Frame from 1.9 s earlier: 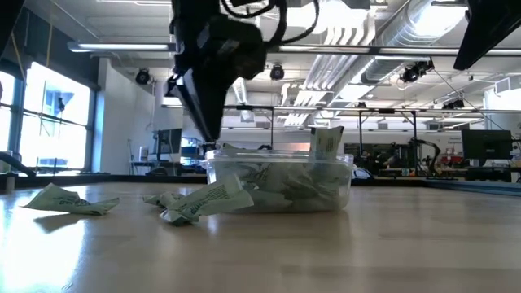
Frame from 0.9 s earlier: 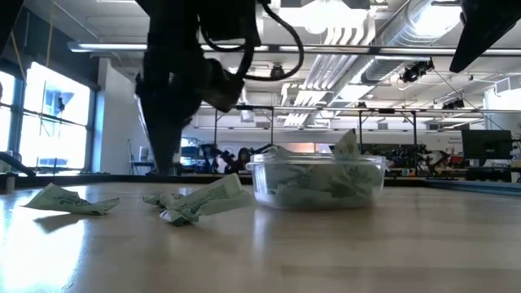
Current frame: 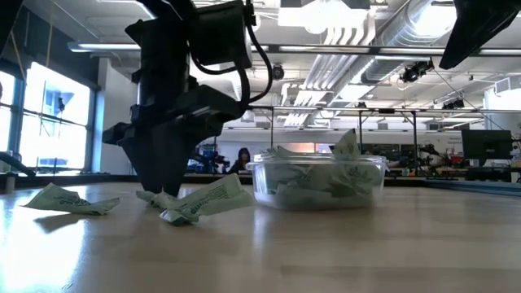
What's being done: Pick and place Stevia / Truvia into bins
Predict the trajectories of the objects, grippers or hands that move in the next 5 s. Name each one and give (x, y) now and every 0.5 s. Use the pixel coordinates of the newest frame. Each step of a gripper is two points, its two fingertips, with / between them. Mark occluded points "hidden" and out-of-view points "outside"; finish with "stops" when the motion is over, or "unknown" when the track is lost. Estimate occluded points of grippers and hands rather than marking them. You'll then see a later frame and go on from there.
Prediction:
green sweetener packet: (158, 199) (195, 156) (209, 153) (197, 179) (212, 177) (278, 142) (331, 142) (336, 148) stops
green sweetener packet: (165, 199) (192, 158) (195, 159) (184, 182) (177, 196) (177, 196) (177, 196) (177, 196) (198, 182) (295, 115) (322, 142)
robot's left gripper: (153, 208)/(170, 207) (182, 182)/(183, 182) (219, 141)/(221, 140) (190, 162)/(206, 161) (181, 198)/(185, 198) (290, 99)/(290, 99) (291, 126)/(304, 110) (198, 176)/(204, 173) (199, 201)/(200, 201) (324, 87)/(324, 87) (239, 124)/(249, 110)
robot's right gripper: (443, 68)/(445, 69) (442, 67)/(444, 69) (441, 66)/(443, 68) (440, 66)/(443, 68) (440, 66)/(443, 68) (443, 66)/(445, 69) (444, 66)/(446, 69) (440, 65)/(442, 68) (449, 69)/(450, 71) (455, 71)/(456, 73) (454, 70)/(455, 72)

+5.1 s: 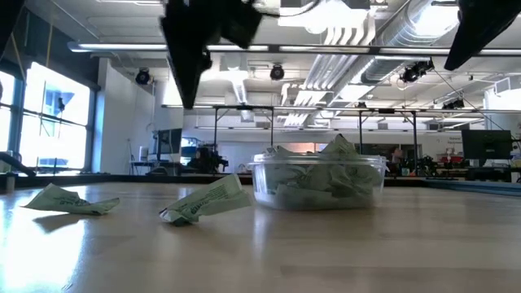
green sweetener packet: (69, 201) (69, 201) (80, 202) (214, 147) (308, 116) (299, 134) (291, 147) stops
green sweetener packet: (208, 201) (208, 201) (208, 201) (208, 201) (208, 201) (208, 201) (208, 201) (208, 201) (212, 199) (260, 174) (307, 148)
robot's left gripper: (191, 111)/(191, 101) (110, 173)/(70, 168) (101, 219)/(83, 226) (218, 156)/(218, 156) (314, 124)/(316, 120) (260, 114)/(262, 94) (236, 135)/(229, 110) (219, 205)/(208, 205) (211, 236)/(209, 238) (268, 129)/(268, 129) (322, 149)/(325, 147)
robot's right gripper: (450, 69)/(450, 71) (417, 69)/(420, 69) (414, 71)/(417, 70) (421, 65)/(424, 65) (434, 66)/(437, 68) (433, 66)/(435, 68) (438, 68)/(440, 69) (443, 70)/(445, 71) (450, 72)/(451, 73) (465, 76)/(466, 75) (466, 76)/(468, 76)

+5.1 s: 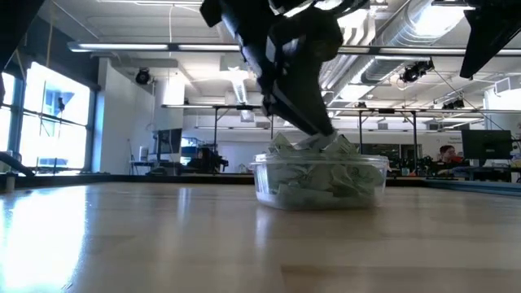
robot's left gripper: (325, 141)/(330, 136) (265, 26)/outside outside (258, 1)/outside (178, 39)/(171, 5) (147, 66)/(138, 34) (142, 55)/(125, 20) (137, 86)/(128, 55) (133, 89)/(118, 59) (129, 86)/(106, 58) (129, 85)/(106, 58)
robot's right gripper: (465, 76)/(467, 76) (407, 60)/(410, 64) outside outside (421, 1)/(416, 18) outside outside/(420, 9) (430, 22)/(416, 39) (425, 36)/(413, 51) (425, 40)/(413, 55) (423, 60)/(413, 75)

